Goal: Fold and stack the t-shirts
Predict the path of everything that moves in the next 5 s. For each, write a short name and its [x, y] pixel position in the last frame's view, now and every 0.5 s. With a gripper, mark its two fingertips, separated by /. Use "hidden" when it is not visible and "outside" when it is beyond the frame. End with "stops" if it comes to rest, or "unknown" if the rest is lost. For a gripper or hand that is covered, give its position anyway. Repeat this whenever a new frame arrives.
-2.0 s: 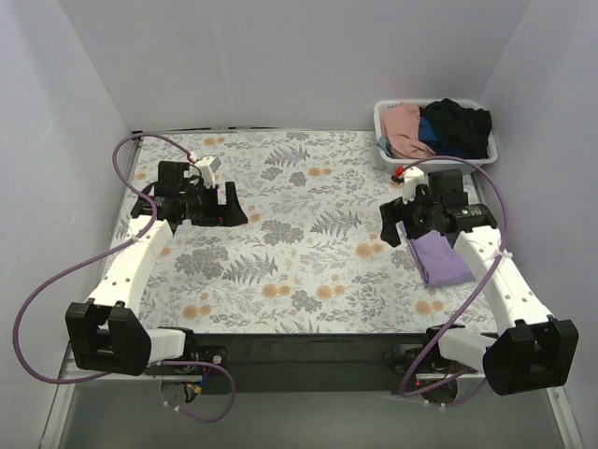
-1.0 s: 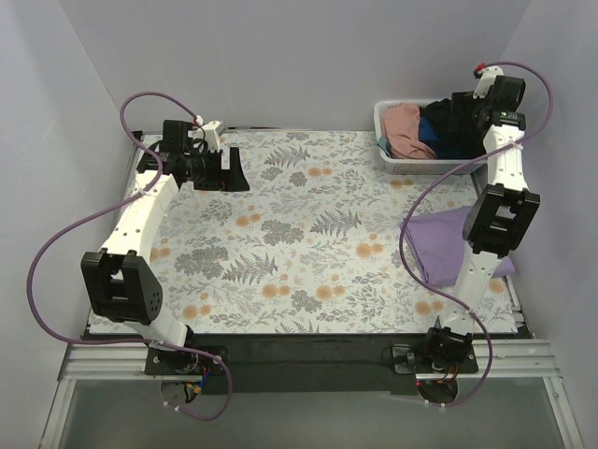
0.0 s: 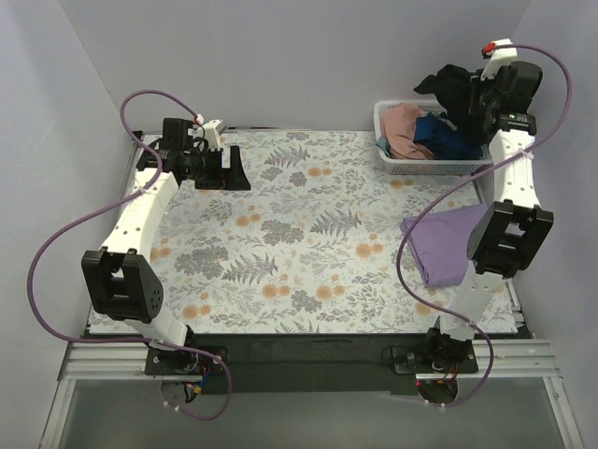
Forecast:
black t-shirt: [456, 98] [353, 91] [274, 236] [274, 236] [274, 236] [274, 236] [268, 216] [275, 230] [280, 247] [280, 238] [288, 167]
robot's left gripper: [225, 186]/[250, 186] [204, 174]/[229, 170] [196, 197]/[220, 201] [234, 263]/[247, 274] [263, 239]/[275, 259] [271, 240]/[275, 245] [220, 192]/[222, 193] [191, 238]/[202, 242] [222, 217]/[242, 225] [256, 191]/[258, 191] [202, 176]/[203, 178]
robot's right gripper: [472, 93]/[472, 93] [380, 69]/[380, 69] [350, 208]/[368, 188] [330, 249]/[340, 236] [323, 247]/[332, 239] [314, 236]/[314, 236] [330, 206]/[330, 206] [355, 240]/[355, 240] [356, 276]/[356, 276] [359, 254]/[359, 254] [364, 248]/[365, 237]

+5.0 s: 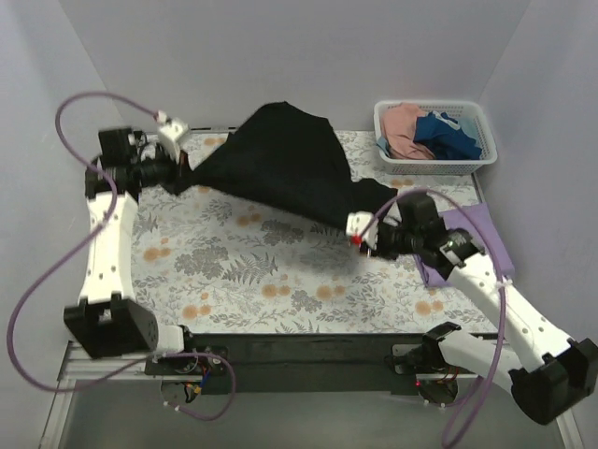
black t-shirt: [288, 166] [299, 247] [299, 248] [299, 248] [299, 247] [301, 245] [278, 240] [262, 253] stops
robot's left gripper: [202, 177]/[203, 178] [200, 250]/[210, 260] [213, 237]/[225, 242] [211, 206]/[226, 206] [254, 201]/[268, 206] [322, 198]/[337, 209] [282, 194]/[283, 194] [202, 261]/[204, 261] [172, 209]/[187, 209] [190, 211]/[206, 210] [210, 209]/[216, 209]
robot's right gripper: [364, 248]/[365, 237] [379, 281]/[386, 254] [371, 216]/[383, 199] [315, 213]/[321, 189] [326, 204]/[336, 181] [381, 199]/[400, 182] [380, 203]/[397, 188] [362, 224]/[373, 214] [359, 202]/[367, 196] [343, 210]/[354, 202] [339, 209]/[346, 203]

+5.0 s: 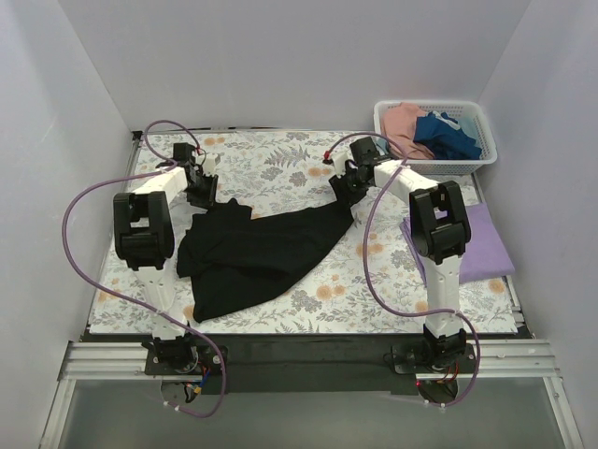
black t-shirt: [257, 254] [261, 244] [278, 206] [266, 214] [261, 215] [260, 215] [252, 184] [228, 134] [202, 141] [230, 194] [266, 235]
robot's left gripper: [211, 208]/[215, 209] [197, 185]/[198, 185] [167, 191]/[168, 191] [155, 181]/[157, 181] [158, 183]/[160, 183] [159, 184]/[160, 184] [139, 137]/[141, 137] [81, 65]/[83, 66] outside outside [153, 131]/[154, 131]
robot's right gripper: [339, 208]/[345, 203] [355, 200]/[355, 200] [383, 210]/[383, 210] [347, 247]/[358, 225] [335, 269]/[333, 253] [333, 279]/[331, 267] [332, 198]/[332, 198] [362, 64]/[362, 64] [417, 71]/[417, 71] [403, 76]/[403, 76] [359, 145]/[359, 145]

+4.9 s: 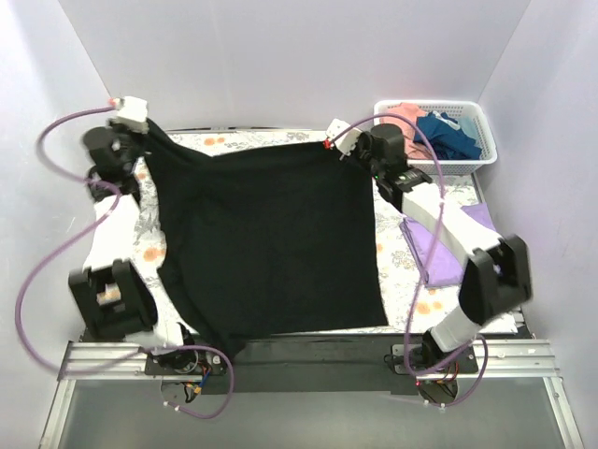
black t-shirt: [266, 236] [266, 227] [266, 227] [266, 227] [249, 208] stops
robot's left gripper: [139, 124]/[141, 125] [168, 125]/[182, 128] [168, 171]/[183, 172] [167, 207]/[174, 207] [156, 176]/[171, 177] [149, 183]/[168, 186] [166, 245]/[179, 246] [169, 255]/[181, 263] [171, 274]/[183, 286] [174, 293]/[182, 311] [177, 291]/[179, 295]
robot's right gripper: [361, 141]/[361, 141] [348, 150]/[359, 133] [349, 178]/[364, 152] [356, 227]/[366, 203] [345, 213]/[358, 191] [344, 238]/[350, 223] [353, 258]/[357, 248] [355, 268]/[358, 254] [359, 275]/[360, 268] [360, 269]/[360, 269] [360, 270]/[360, 270]

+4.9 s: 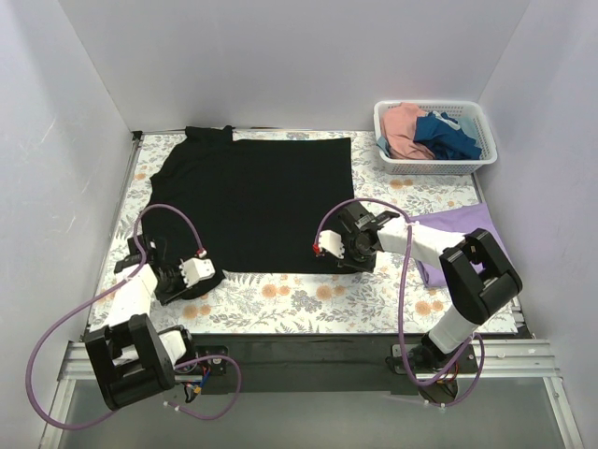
black t-shirt: [249, 208] [251, 207] [257, 201] [257, 199] stops
robot's left gripper: [176, 290]/[180, 298] [167, 277]/[168, 278] [155, 239]/[156, 241] [164, 214]/[165, 215] [179, 200]/[180, 202] [187, 195]/[187, 197] [190, 192]/[191, 194] [152, 182]/[163, 191] [143, 227]/[154, 229] [159, 232]/[165, 233] [150, 210]/[164, 213]
robot's right gripper: [360, 270]/[360, 270] [362, 272]/[362, 272] [369, 272]/[369, 272] [369, 247]/[369, 247] [366, 232]/[366, 232] [367, 232]/[367, 232] [366, 230]/[366, 230] [364, 224]/[364, 224] stops

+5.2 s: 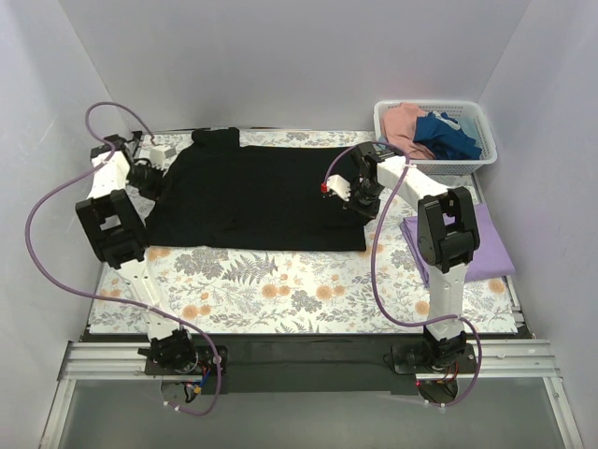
robot's left gripper: [167, 200]/[180, 205] [189, 188]/[200, 194] [194, 187]/[201, 192] [198, 188]/[203, 191] [201, 184]/[202, 184] [207, 175]/[208, 176] [204, 168]/[205, 169] [199, 159]/[200, 160] [199, 161]/[200, 162] [194, 157]/[200, 162] [140, 209]/[154, 209]
robot's right gripper: [364, 224]/[364, 224] [364, 224]/[364, 224] [363, 224]/[363, 224] [364, 224]/[364, 224] [363, 221]/[363, 221] [363, 215]/[363, 215] [364, 210]/[364, 210] [366, 209]/[366, 209] [365, 209]/[365, 209] [364, 210]/[367, 203] [367, 221]/[372, 212]

